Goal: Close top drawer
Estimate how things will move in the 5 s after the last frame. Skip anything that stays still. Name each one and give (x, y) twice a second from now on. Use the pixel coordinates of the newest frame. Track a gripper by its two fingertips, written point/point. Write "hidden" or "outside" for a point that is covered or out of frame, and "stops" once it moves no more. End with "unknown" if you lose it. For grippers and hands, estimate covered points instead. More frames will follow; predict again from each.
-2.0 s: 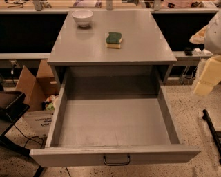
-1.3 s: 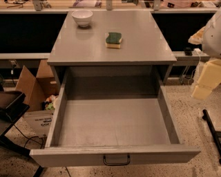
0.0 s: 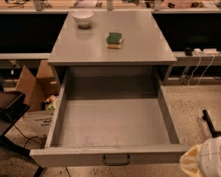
gray drawer with black handle: (114, 115) (114, 115) (114, 115) (114, 115) (114, 115) (114, 115) (114, 113) (114, 107) (113, 103) (113, 101) (114, 96)
white robot gripper with yellow fingers: (181, 160)/(182, 167) (177, 172)/(178, 175) outside outside (139, 176)/(139, 176) (121, 173)/(121, 176) (114, 169)/(114, 174) (113, 163)/(113, 168) (117, 154)/(117, 158) (123, 143)/(123, 147) (125, 134)/(125, 138)

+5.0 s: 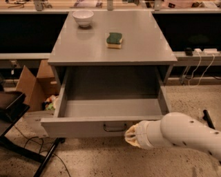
gray drawer with black handle: (114, 96) (113, 90) (112, 85) (112, 81) (112, 77) (112, 76) (112, 75) (112, 73) (112, 71) stops
white robot gripper with yellow fingers: (125, 134)/(125, 138) (131, 125)/(132, 129) (137, 116)/(137, 120) (142, 107)/(142, 111) (147, 98)/(147, 102) (146, 95)/(146, 99) (142, 93)/(142, 97) (140, 90)/(140, 93) (139, 86)/(140, 90) (139, 84)/(140, 89) (138, 84)/(140, 93)

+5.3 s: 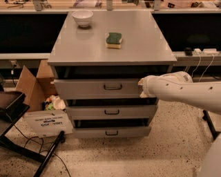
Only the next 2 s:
white robot gripper with yellow fingers: (138, 83)/(140, 96) (138, 81)/(142, 102) (137, 80)/(140, 96) (148, 64)/(150, 74) (159, 48)/(160, 52)

